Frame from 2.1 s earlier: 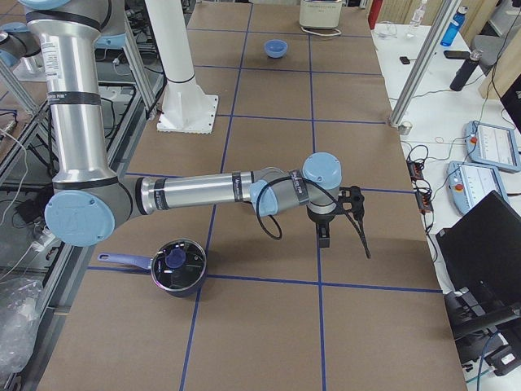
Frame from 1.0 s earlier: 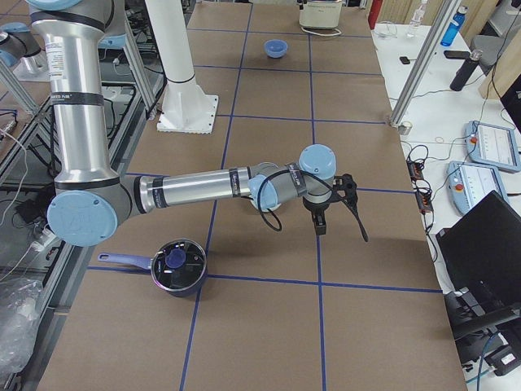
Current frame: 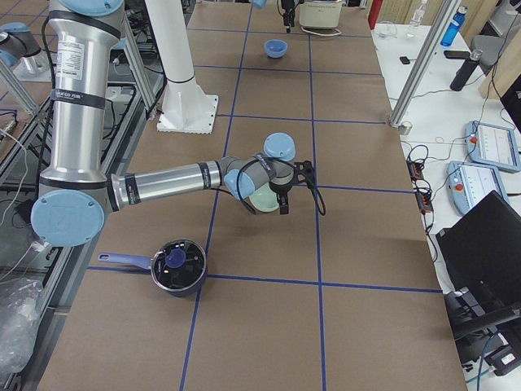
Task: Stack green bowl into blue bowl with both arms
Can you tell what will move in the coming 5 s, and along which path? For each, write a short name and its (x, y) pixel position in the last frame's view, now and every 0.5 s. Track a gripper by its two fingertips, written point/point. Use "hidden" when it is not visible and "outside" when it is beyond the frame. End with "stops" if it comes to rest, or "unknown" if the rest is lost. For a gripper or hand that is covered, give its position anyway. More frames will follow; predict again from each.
blue bowl: (276, 49) (276, 49) (276, 49) (276, 49) (276, 49) (276, 49) (275, 50) (277, 49) (280, 49) (282, 56) (285, 68)
green bowl: (266, 197) (266, 197) (266, 197) (266, 197) (266, 197) (266, 197) (266, 197) (266, 197) (267, 198) (274, 191) (287, 177)
robot's left gripper: (291, 26)/(287, 31) (285, 30)/(281, 36) (282, 34)/(278, 40) (280, 38)/(276, 44) (279, 43)/(277, 47) (279, 45)/(278, 46) (278, 45)/(278, 46) (279, 45)/(279, 45) (281, 45)/(281, 45) (283, 46)/(283, 46) (289, 53)/(288, 54)
robot's right gripper: (279, 188)/(283, 211) (264, 199)/(268, 221) (265, 203)/(269, 224) (265, 203)/(269, 224) (265, 203)/(269, 224) (265, 203)/(269, 224) (264, 203)/(269, 224) (266, 203)/(271, 224) (269, 204)/(273, 221) (272, 209)/(273, 210) (280, 198)/(280, 199)

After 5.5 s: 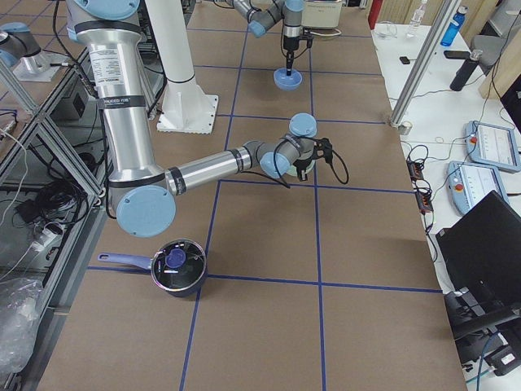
blue bowl: (287, 79) (285, 94) (283, 105) (281, 107) (279, 110) stops
green bowl: (300, 163) (311, 147) (319, 136) (320, 134) (321, 133) (315, 125) (307, 114) (298, 104) (284, 101) (282, 103) (280, 104)
robot's left gripper: (287, 74)/(287, 74) (285, 90)/(285, 91) (282, 100)/(282, 100) (281, 104)/(281, 105) (281, 103)/(280, 106) (290, 85)/(286, 92) (307, 50)/(303, 55) (314, 21)/(308, 27) (313, 2)/(308, 7) outside/(307, 2) outside/(306, 2)
robot's right gripper: (299, 174)/(300, 175) (313, 156)/(314, 157) (318, 149)/(318, 150) (319, 147)/(319, 148) (319, 147)/(319, 148) (319, 142)/(319, 143) (308, 126)/(308, 127) (292, 114)/(292, 115) (280, 111)/(280, 112) (277, 113)/(277, 114) (276, 114)/(276, 115)

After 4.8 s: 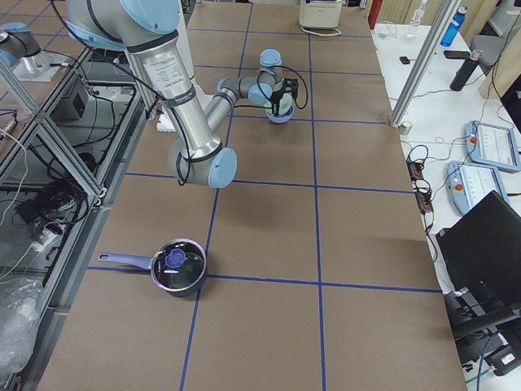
robot's left gripper: outside/(307, 2) outside/(306, 2) outside/(306, 2) outside/(306, 2) outside/(305, 2) outside/(305, 2) outside/(305, 2) outside/(305, 0) outside outside outside
robot's right gripper: (276, 114)/(276, 115) (277, 115)/(277, 116) (277, 117)/(277, 118) (278, 115)/(278, 116) (279, 116)/(279, 116) (282, 116)/(282, 119) (285, 109)/(286, 121) (304, 109)/(306, 126) (331, 138)/(338, 158) (337, 183)/(345, 206) (329, 209)/(335, 236)

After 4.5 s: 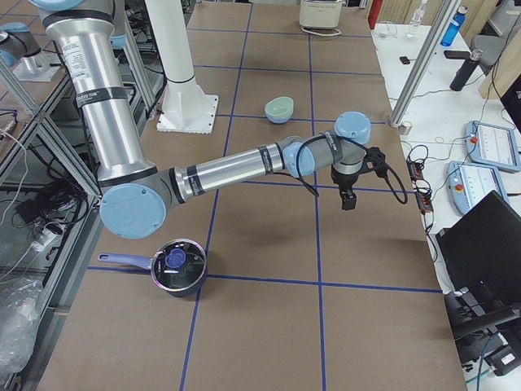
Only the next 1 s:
robot's right gripper: (336, 184)/(344, 208) (329, 210)/(335, 237) (328, 213)/(333, 241)

